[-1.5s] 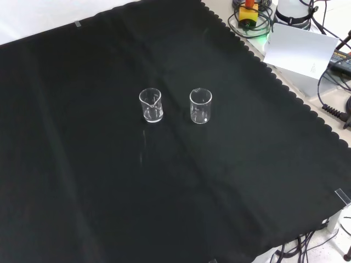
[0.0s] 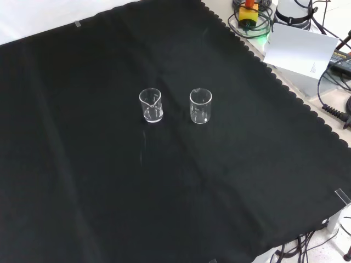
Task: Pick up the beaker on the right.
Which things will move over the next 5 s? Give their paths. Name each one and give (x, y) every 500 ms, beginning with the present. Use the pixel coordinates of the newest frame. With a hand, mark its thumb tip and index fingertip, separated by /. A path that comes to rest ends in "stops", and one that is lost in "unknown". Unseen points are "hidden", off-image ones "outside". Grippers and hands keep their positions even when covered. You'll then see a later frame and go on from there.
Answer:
white five-fingered robot hand: outside outside (169, 43)/(134, 38) (168, 59)/(132, 55) (167, 71)/(130, 69) (166, 83)/(129, 83) (165, 92)/(128, 93) (166, 95)/(129, 97) (166, 99)/(130, 101) (167, 101)/(130, 104) (166, 104)/(131, 107)

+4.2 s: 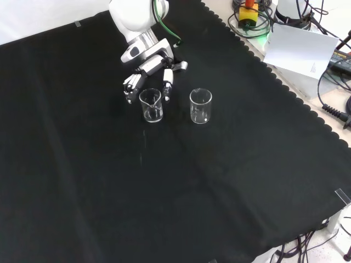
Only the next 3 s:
clear glass beaker: (151, 105) (151, 105) (152, 105) (152, 106) (152, 106) (152, 103) (148, 90)
white five-fingered robot hand: (167, 100)/(130, 102) (166, 102)/(131, 105) (167, 104)/(132, 108) (168, 106)/(133, 111) (167, 107)/(135, 112) (166, 104)/(139, 109) (163, 93)/(134, 95)

